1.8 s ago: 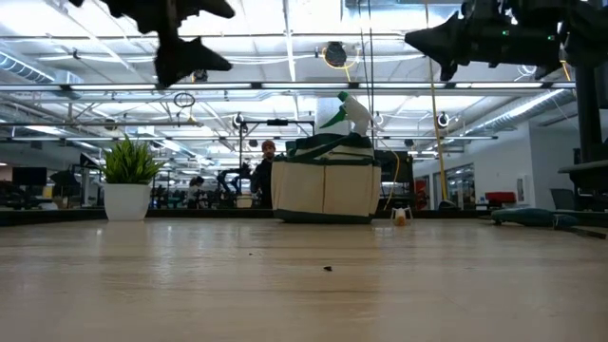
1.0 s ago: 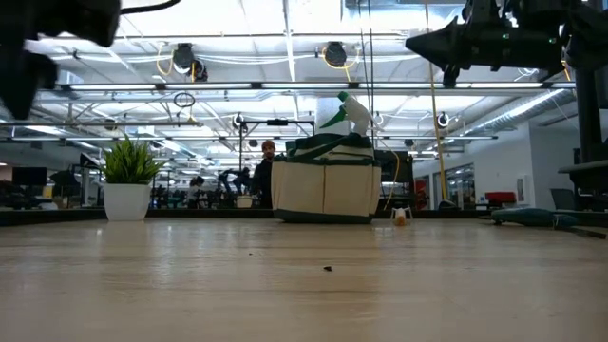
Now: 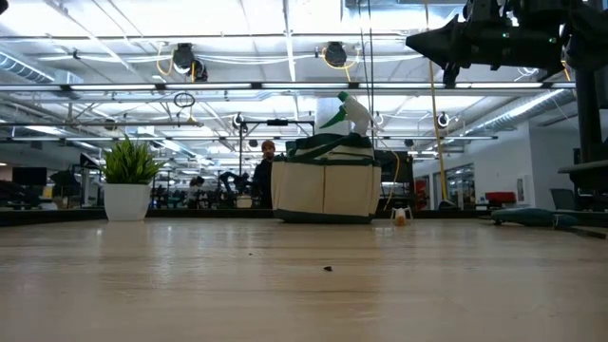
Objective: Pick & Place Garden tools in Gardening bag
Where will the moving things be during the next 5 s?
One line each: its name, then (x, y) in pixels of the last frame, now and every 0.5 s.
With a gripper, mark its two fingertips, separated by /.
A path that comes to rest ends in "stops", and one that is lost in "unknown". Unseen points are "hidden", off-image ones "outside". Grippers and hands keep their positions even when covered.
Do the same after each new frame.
wooden-handled trowel: hidden hidden hidden hidden hidden hidden hidden hidden (27, 176) (104, 130) (181, 84)
robot's left gripper: outside outside outside outside outside outside outside outside (35, 187)/(50, 182) (139, 132)/(148, 126) (226, 74)/(232, 66)
robot's right gripper: (405, 41)/(405, 41) (405, 41)/(405, 41) (405, 41)/(405, 41) (405, 41)/(405, 41) (405, 41)/(405, 41) (405, 41)/(405, 41) (405, 41)/(405, 41) (405, 41)/(405, 41) (406, 40)/(406, 40) (406, 27)/(406, 27) (406, 25)/(406, 25)

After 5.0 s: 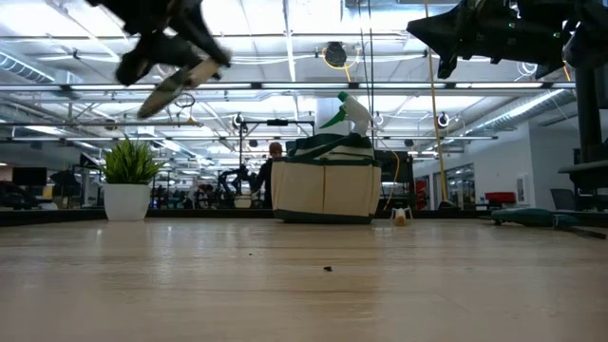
wooden-handled trowel: (181, 84) (225, 22) hidden hidden hidden (275, 25) (276, 49) (303, 64) (333, 78) (339, 94) (341, 110)
robot's left gripper: (226, 74)/(232, 66) outside outside outside outside (269, 10)/(272, 3) (261, 27)/(265, 22) (297, 38)/(300, 34) (337, 56)/(340, 52) (345, 84)/(348, 80) (351, 95)/(355, 93)

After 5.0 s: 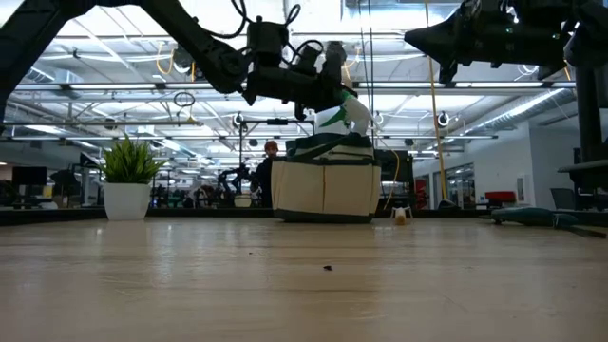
robot's left gripper: (351, 95)/(355, 93) (356, 110)/(360, 108) (357, 118)/(364, 115) (352, 117)/(366, 111) (330, 56)/(343, 49) (289, 36)/(301, 29) (269, 21)/(277, 15) (249, 12)/(250, 10) (203, 12)/(203, 12) (183, 28)/(183, 28) (178, 43)/(178, 42)
robot's right gripper: (404, 36)/(404, 36) (404, 37)/(404, 37) (403, 39)/(403, 39) (403, 39)/(403, 39) (404, 34)/(404, 34) (404, 31)/(404, 31) (405, 31)/(405, 31) (405, 31)/(404, 32) (402, 29)/(400, 37) (404, 51)/(404, 60) (414, 106)/(413, 112)

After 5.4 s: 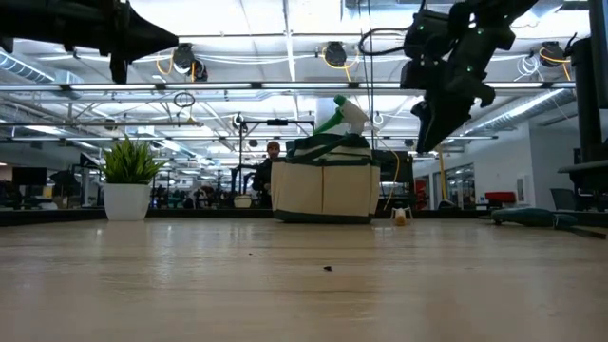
wooden-handled hand rake: (401, 217) (401, 217) (401, 217) (401, 217) (401, 217) (403, 217) (404, 217) (407, 217) (411, 214) (413, 208) (416, 201)
robot's right gripper: (422, 149)/(417, 151) (418, 173)/(411, 173) (407, 179)/(396, 175) (403, 186)/(397, 182) (398, 197)/(391, 192) (403, 215)/(392, 210) (405, 225)/(393, 220) (418, 229)/(408, 225) (426, 230)/(420, 229) (431, 220)/(427, 219) (431, 219)/(428, 217)

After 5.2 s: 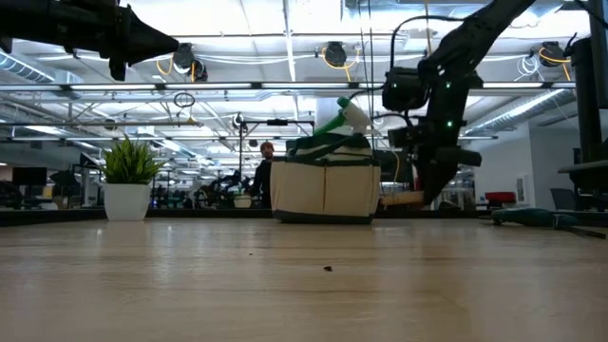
wooden-handled hand rake: (417, 199) (417, 163) (415, 131) (407, 109) (389, 74) (374, 34) (382, 4) (376, 3) (370, 3) (369, 7) (372, 14)
robot's left gripper: (178, 47)/(178, 44) (178, 47)/(178, 44) (178, 47)/(178, 44) (178, 49)/(178, 46) (178, 54)/(178, 51) (177, 59)/(178, 56) stops
robot's right gripper: (425, 205)/(422, 204) (421, 169)/(420, 168) (417, 139)/(418, 139) (405, 113)/(405, 116) (380, 70)/(379, 76) (365, 25)/(364, 33) outside outside outside outside (371, 20)/(375, 23)

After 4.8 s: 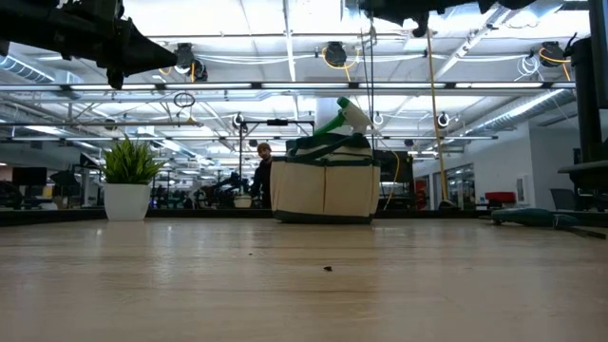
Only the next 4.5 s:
wooden-handled hand rake: (370, 11) (376, 17) (376, 27) (348, 57) (331, 93) (331, 114) (335, 122) (334, 126) (331, 131) (329, 135)
robot's right gripper: (362, 11)/(365, 14) (380, 26)/(384, 28) (366, 21)/(370, 24) (335, 51)/(338, 55) (319, 92)/(322, 95) (323, 115)/(326, 117) (327, 123)/(330, 125) (325, 135)/(328, 137) (327, 147)/(330, 148) (324, 143)/(327, 145)

